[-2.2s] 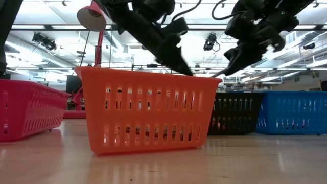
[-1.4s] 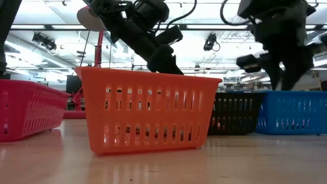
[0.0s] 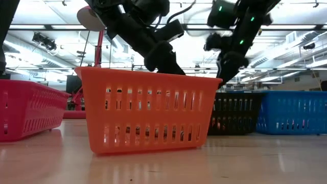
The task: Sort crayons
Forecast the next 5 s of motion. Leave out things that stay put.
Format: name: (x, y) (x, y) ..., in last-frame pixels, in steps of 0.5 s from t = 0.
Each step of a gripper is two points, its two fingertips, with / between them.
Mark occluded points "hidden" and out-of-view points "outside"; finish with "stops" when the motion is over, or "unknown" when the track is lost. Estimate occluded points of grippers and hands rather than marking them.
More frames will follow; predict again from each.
robot's left gripper: (189, 80)/(189, 81) (190, 81)/(191, 82) (183, 90)/(185, 91) (181, 93)/(183, 93) (182, 92)/(183, 92) (181, 91)/(184, 92) (183, 88)/(186, 89) stops
robot's right gripper: (216, 88)/(215, 87) (221, 113)/(222, 111) (221, 118)/(223, 117) (222, 120)/(222, 120) (211, 109)/(211, 109) (209, 96)/(209, 96) (205, 93)/(204, 93) (200, 90)/(200, 91) (197, 86)/(197, 87) (197, 86)/(197, 87) (202, 64)/(201, 65)

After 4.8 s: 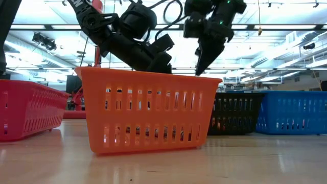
red crayon: hidden hidden hidden (150, 49) (63, 30) (2, 65) hidden hidden hidden hidden hidden
robot's left gripper: (184, 89)/(184, 89) (184, 89)/(184, 89) (180, 81)/(180, 81) (138, 50)/(138, 48) (45, 23)/(46, 19) outside outside outside (55, 59)/(64, 52) (130, 70)/(134, 68) (157, 105)/(157, 106)
robot's right gripper: (199, 73)/(198, 75) (205, 64)/(205, 65) (206, 57)/(207, 59) (214, 52)/(214, 54) (214, 44)/(214, 45) (213, 40)/(213, 41) (212, 43)/(213, 43) (212, 43)/(213, 44) (212, 43)/(213, 44) (213, 56)/(214, 57) (214, 57)/(214, 59)

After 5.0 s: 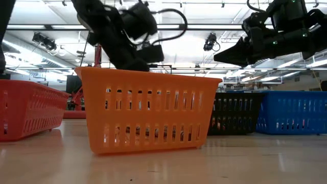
robot's left gripper: (157, 105)/(157, 106) (168, 103)/(168, 102) (172, 113)/(171, 113) (174, 122)/(173, 123) (172, 124)/(173, 124) (171, 123)/(171, 123) (162, 80)/(162, 80) (142, 61)/(142, 61) (142, 99)/(143, 99) (149, 114)/(153, 114) (148, 112)/(152, 112)
robot's right gripper: (214, 57)/(214, 59) (214, 59)/(214, 60) (214, 58)/(214, 60) (214, 58)/(214, 59) (214, 57)/(214, 59) (214, 58)/(214, 60) (219, 88)/(220, 88) (220, 111)/(222, 111) (219, 119)/(221, 119) (218, 117)/(220, 117) (216, 116)/(218, 117)

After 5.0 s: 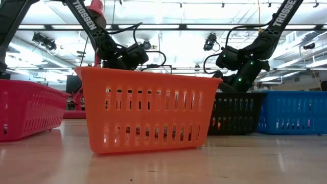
gray crayon: hidden hidden hidden hidden hidden hidden (171, 67) (187, 36) (189, 29) (192, 24) (194, 22)
robot's left gripper: (148, 112)/(152, 112) (149, 119)/(153, 119) (148, 120)/(150, 120) (148, 120)/(148, 120) (150, 102)/(150, 102) (157, 80)/(157, 80) (167, 69)/(167, 68) (183, 40)/(183, 39) (186, 30)/(186, 29) (188, 23)/(189, 22) (192, 21)/(193, 21)
robot's right gripper: (216, 116)/(218, 117) (216, 116)/(217, 117) (215, 115)/(217, 116) (216, 116)/(217, 116) (216, 116)/(218, 117) (217, 116)/(218, 117) (197, 73)/(197, 75) (194, 44)/(193, 46) (192, 26)/(192, 28) (194, 17)/(193, 20) (195, 11)/(194, 14)

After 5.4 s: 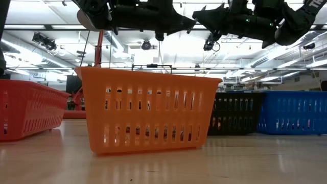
gray crayon: (196, 20) (195, 25) (210, 39) (235, 58) (260, 78) (285, 89) hidden hidden hidden hidden hidden
robot's left gripper: (194, 23)/(194, 23) (191, 28)/(193, 26) (181, 46)/(183, 43) (173, 68)/(174, 66) (171, 70)/(173, 69) (174, 64)/(176, 62) (174, 63)/(176, 61) (175, 62)/(177, 60) (174, 63)/(176, 62) stops
robot's right gripper: (194, 14)/(194, 15) (193, 19)/(193, 21) (193, 43)/(192, 44) (212, 54)/(211, 57) (246, 75)/(246, 78) (268, 88)/(269, 92) (258, 73)/(259, 81) (239, 82)/(241, 84) (227, 103)/(229, 104) (228, 121)/(230, 120) (235, 124)/(235, 124)

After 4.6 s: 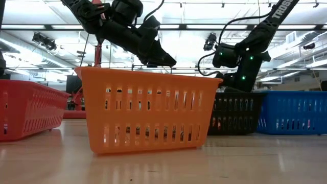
robot's right gripper: (228, 122)/(230, 121) (237, 124)/(237, 124) (235, 103)/(235, 104) (248, 75)/(246, 76) (269, 77)/(262, 77) (254, 83)/(246, 79) (225, 79)/(223, 78) (219, 82)/(221, 81) (223, 109)/(225, 109) (218, 112)/(220, 112) (220, 117)/(222, 116)

